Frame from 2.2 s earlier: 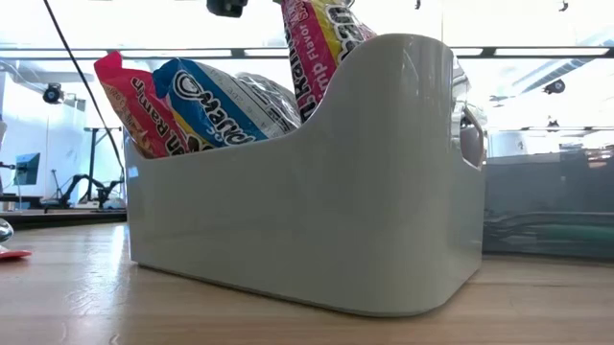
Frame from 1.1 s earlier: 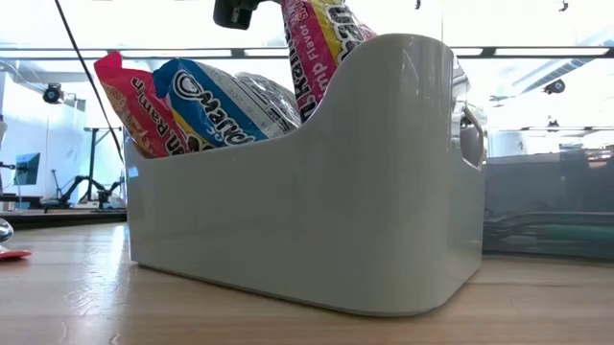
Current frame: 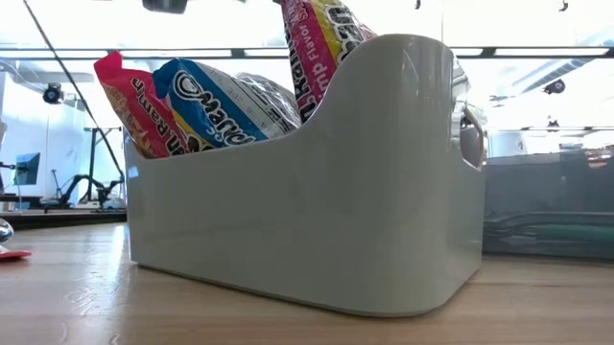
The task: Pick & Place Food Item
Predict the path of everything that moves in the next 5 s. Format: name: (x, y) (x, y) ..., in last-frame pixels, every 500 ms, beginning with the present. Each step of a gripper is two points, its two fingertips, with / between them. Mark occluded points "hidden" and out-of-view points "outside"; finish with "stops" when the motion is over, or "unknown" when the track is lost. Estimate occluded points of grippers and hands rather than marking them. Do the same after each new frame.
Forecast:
robot's right gripper: outside outside outside/(328, 2) outside/(345, 20) (339, 14)/(350, 32) (342, 17)/(351, 36) stops

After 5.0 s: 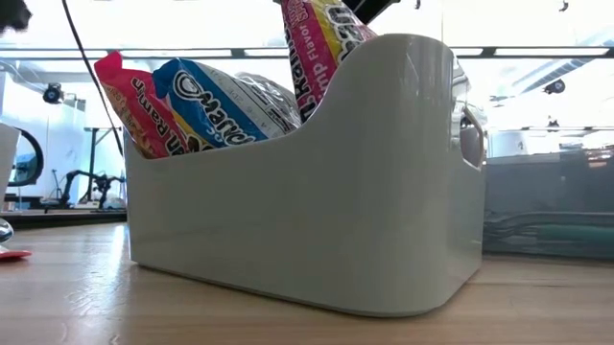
robot's left gripper: outside outside outside outside (79, 138)/(11, 133) (61, 179)/outside (47, 205)/outside (45, 228)/outside (14, 230)/outside (18, 210)/outside (32, 217)/outside

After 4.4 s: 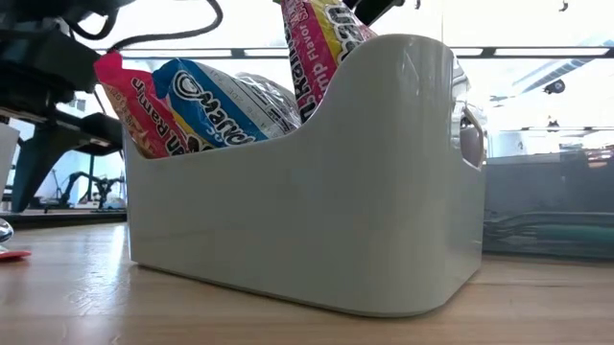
red-handled metal spoon: (6, 245) (6, 245) (6, 245) (6, 245) (6, 245) (6, 245) (13, 250) (59, 222) (73, 173) (166, 65) hidden
robot's left gripper: (17, 215)/outside (28, 211)/outside (16, 230)/outside (15, 235)/outside (12, 247)/outside outside outside (20, 224)/(19, 224) (93, 177)/(93, 177) (148, 76)/(148, 76) outside
robot's right gripper: (349, 11)/(354, 36) (348, 10)/(354, 36) (348, 9)/(354, 36) (348, 9)/(354, 36) (349, 6)/(356, 36) (349, 6)/(356, 36) (348, 6)/(356, 35) outside/(353, 29) outside/(342, 4) outside outside

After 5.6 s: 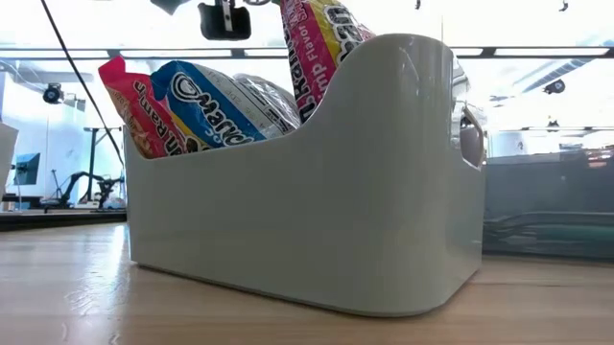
red-handled metal spoon: hidden hidden hidden hidden hidden hidden (437, 29) (510, 77) (556, 134) (566, 196) (566, 203)
robot's right gripper: outside outside outside outside outside outside (448, 24)/(448, 24) (524, 92)/(524, 92) (595, 142)/(595, 142) outside outside

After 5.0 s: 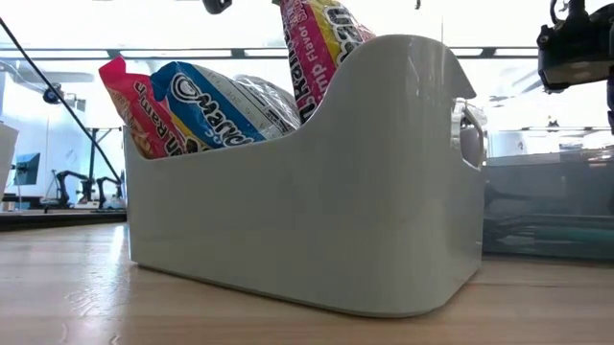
white plastic caddy: (307, 187) (307, 187) (307, 187) (307, 187) (307, 187) (307, 187) (306, 187) (301, 187) (296, 187) (289, 188) (274, 191)
red ramen packet: (153, 122) (153, 122) (153, 122) (153, 122) (153, 122) (153, 122) (151, 121) (145, 119) (139, 117) (124, 112) (72, 92)
blue ramen packet: (230, 119) (230, 119) (230, 119) (230, 119) (230, 119) (230, 119) (230, 118) (226, 117) (223, 115) (214, 109) (186, 87)
pink shrimp ramen packet: (334, 67) (334, 67) (334, 67) (334, 67) (334, 67) (334, 67) (334, 67) (334, 64) (335, 62) (336, 56) (341, 33)
red-handled metal spoon: (566, 203) (563, 217) (561, 225) stops
robot's left gripper: outside outside outside outside outside outside outside (260, 1)/outside stops
robot's right gripper: outside outside outside (519, 47)/(519, 63) (403, 23)/(405, 59) (385, 115)/(375, 128) (365, 139)/(349, 148) (351, 173)/(331, 179) (340, 193)/(319, 200) (314, 158)/(288, 175) (285, 138)/(263, 159)

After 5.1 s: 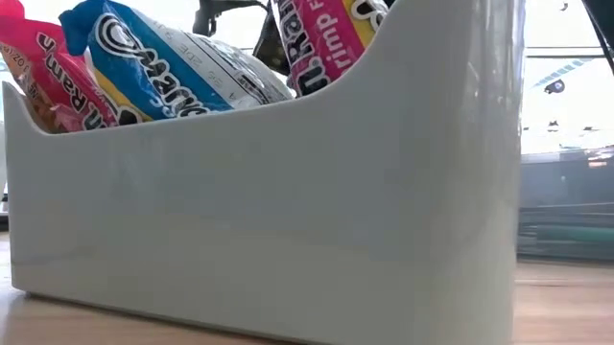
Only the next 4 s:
green-handled utensil: hidden hidden hidden hidden hidden hidden (542, 35) (555, 83) (576, 134)
robot's left gripper: (260, 2)/outside (259, 2)/outside (258, 6)/outside (258, 6)/outside outside outside outside outside (243, 2)/outside
robot's right gripper: (281, 149)/(264, 166) (280, 215)/(269, 217) (276, 236)/(271, 236) (282, 239)/(282, 239) (290, 195)/(290, 195) (336, 102)/(336, 102) (462, 55)/(462, 55) (525, 89)/(525, 89) (553, 140)/(553, 140)

